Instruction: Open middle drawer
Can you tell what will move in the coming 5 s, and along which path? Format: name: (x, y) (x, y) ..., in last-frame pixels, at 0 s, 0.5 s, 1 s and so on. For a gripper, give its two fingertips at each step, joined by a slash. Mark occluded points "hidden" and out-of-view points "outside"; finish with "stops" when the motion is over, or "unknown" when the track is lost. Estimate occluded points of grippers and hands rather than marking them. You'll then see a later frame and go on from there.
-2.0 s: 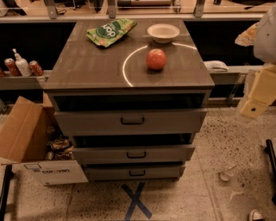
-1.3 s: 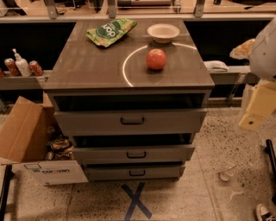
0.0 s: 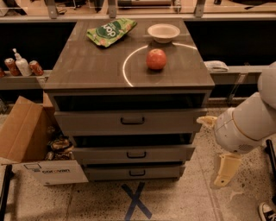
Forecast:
robot gripper: (197, 120)/(214, 186) (186, 135)/(202, 194) (177, 151)/(190, 203) (177, 151)/(190, 203) (177, 152)/(188, 201) (176, 151)/(186, 196) (173, 146)/(182, 189) (170, 142)/(178, 182) (167, 142)/(174, 178) (165, 142)/(170, 171) (165, 151)/(167, 168)

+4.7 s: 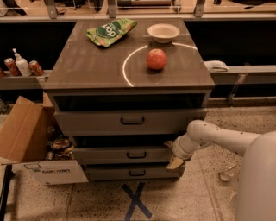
gray drawer with black handle: (134, 152) (134, 157) (134, 160) (134, 162) (134, 164) (134, 164) (134, 164) (134, 165) (134, 167) (134, 169) (134, 170)
robot gripper: (164, 143)/(167, 168) (166, 155)/(167, 168) (166, 162)/(168, 170) (167, 166)/(168, 174) (167, 171)/(168, 179) (165, 167)/(169, 182) (163, 163)/(169, 185) (162, 162)/(169, 188) (162, 169)/(169, 191) (162, 176)/(168, 194) (164, 180)/(168, 195)

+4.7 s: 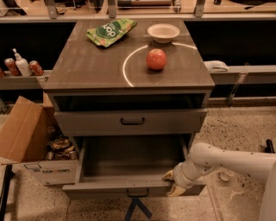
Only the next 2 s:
robot gripper: (163, 178)/(168, 195) (164, 181)/(168, 195) (165, 183)/(168, 194) (166, 182)/(170, 196) (165, 174)/(174, 201)

